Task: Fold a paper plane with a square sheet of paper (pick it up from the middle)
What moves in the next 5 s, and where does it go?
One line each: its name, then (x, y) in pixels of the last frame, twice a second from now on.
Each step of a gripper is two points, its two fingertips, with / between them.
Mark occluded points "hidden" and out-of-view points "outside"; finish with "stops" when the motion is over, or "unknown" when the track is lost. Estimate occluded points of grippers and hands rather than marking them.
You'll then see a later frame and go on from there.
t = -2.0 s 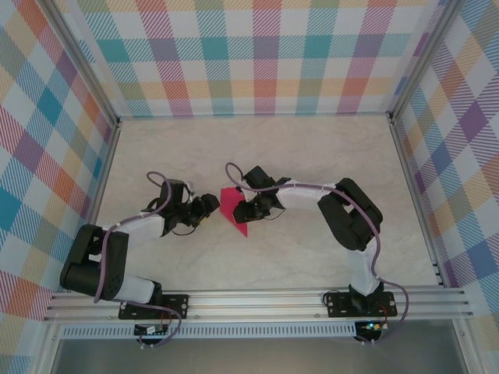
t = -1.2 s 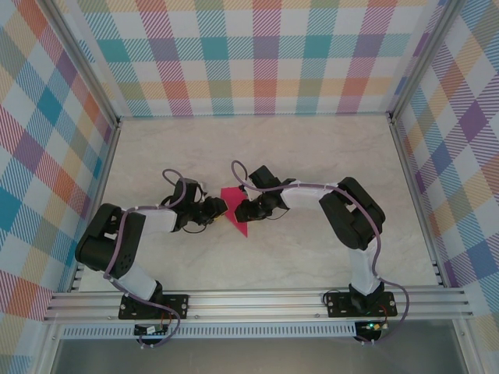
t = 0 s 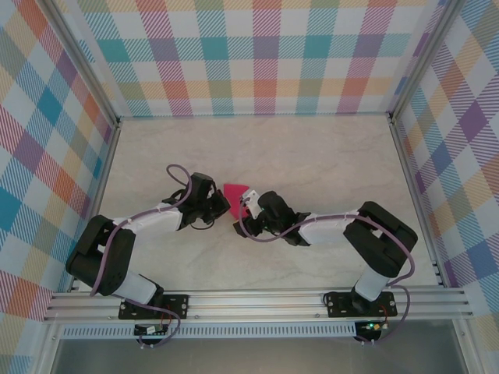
robot's left gripper: (228, 207)/(229, 207) (229, 206)/(230, 206) (227, 206)/(229, 204) (228, 207)/(228, 207) (228, 207)/(228, 207) (227, 207)/(229, 206) (218, 206)/(227, 199) (206, 208)/(218, 198) (205, 212)/(217, 202) (208, 211)/(217, 204) (212, 209)/(219, 204)
robot's right gripper: (235, 223)/(246, 212) (236, 224)/(243, 216) (237, 222)/(241, 217) (235, 220)/(241, 213) (233, 218)/(238, 211) (234, 218)/(237, 215) (235, 217)/(236, 217) (237, 216)/(237, 215) (231, 211)/(231, 211) (231, 215)/(231, 215) (234, 211)/(234, 211)

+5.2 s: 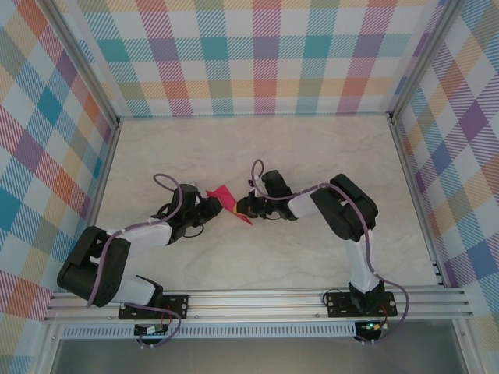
robot's left gripper: (213, 209)/(220, 205) (219, 207)/(223, 205) (226, 203)/(228, 202) stops
robot's right gripper: (235, 210)/(235, 210) (237, 208)/(237, 208) (239, 207)/(239, 207) (239, 207)/(239, 207) (239, 207)/(239, 207) (240, 206)/(240, 206) (242, 205)/(244, 207) (244, 207)/(249, 209) (247, 207)/(254, 208) (239, 209)/(248, 208) (236, 214)/(247, 211)

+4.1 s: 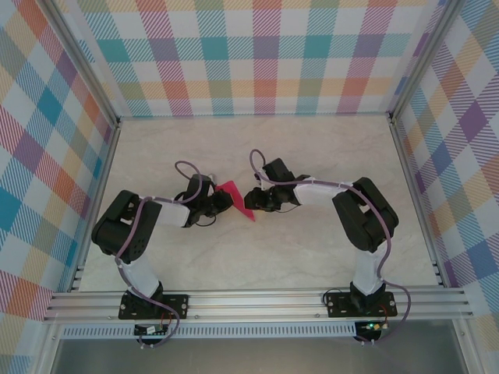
robot's right gripper: (245, 207)/(252, 208) (238, 211)/(248, 210) (236, 214)/(246, 211) (235, 212)/(244, 208) (233, 212)/(243, 207) (236, 213)/(244, 207) (235, 209)/(241, 205) (236, 207)/(237, 207) (236, 204)/(236, 203) (237, 203)/(237, 203) (240, 202)/(240, 202)

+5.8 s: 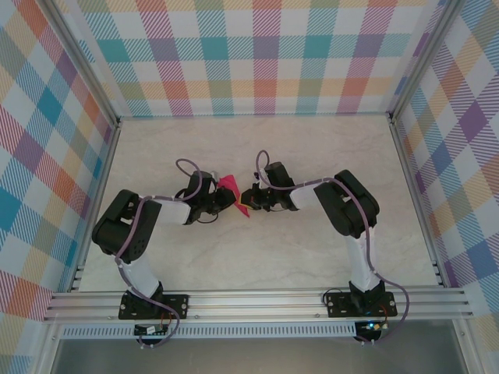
robot's left gripper: (234, 199)/(236, 198) (234, 200)/(235, 200) (235, 201)/(235, 200) (234, 201)/(235, 200) (233, 201)/(234, 201) (232, 202)/(234, 201) (229, 203)/(231, 202) (219, 203)/(226, 199) (218, 199)/(226, 193) (222, 200)/(223, 199) (222, 200)/(222, 200)
robot's right gripper: (240, 203)/(240, 203) (239, 203)/(239, 203) (238, 202)/(241, 203) (241, 205)/(244, 207) (240, 205)/(244, 206) (238, 207)/(243, 208) (236, 207)/(243, 208) (240, 195)/(253, 193) (243, 194)/(258, 191) (243, 196)/(257, 192) (234, 202)/(246, 193)

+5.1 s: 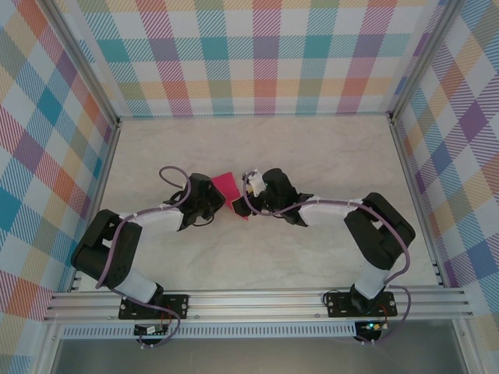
robot's left gripper: (223, 199)/(223, 199) (225, 197)/(225, 197) (225, 197)/(225, 197) (224, 198)/(225, 197) (210, 199)/(220, 187) (201, 195)/(214, 182) (208, 194)/(220, 185) (214, 193)/(223, 186) (222, 193)/(227, 190) (229, 186)/(231, 184) (229, 184)/(231, 183)
robot's right gripper: (232, 204)/(244, 195) (230, 215)/(238, 206) (228, 210)/(233, 203) (230, 205)/(232, 203) (231, 207)/(231, 207) (235, 198)/(235, 198) (238, 199)/(238, 199) (240, 195)/(240, 195) stops

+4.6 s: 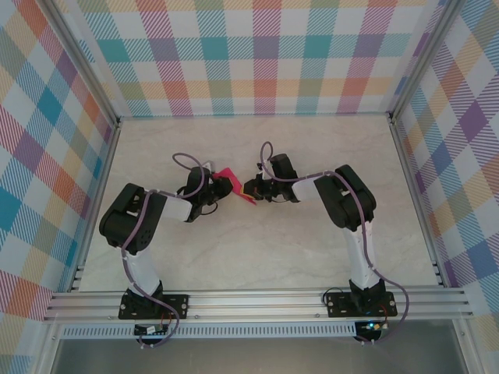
robot's left gripper: (230, 184)/(231, 183) (229, 184)/(230, 183) (228, 184)/(230, 183) (228, 183)/(228, 182) (227, 183)/(228, 182) (227, 183)/(227, 182) (227, 183)/(227, 182) (225, 183)/(228, 181) (230, 183)/(234, 181) (239, 185)/(241, 184) (238, 190)/(239, 189)

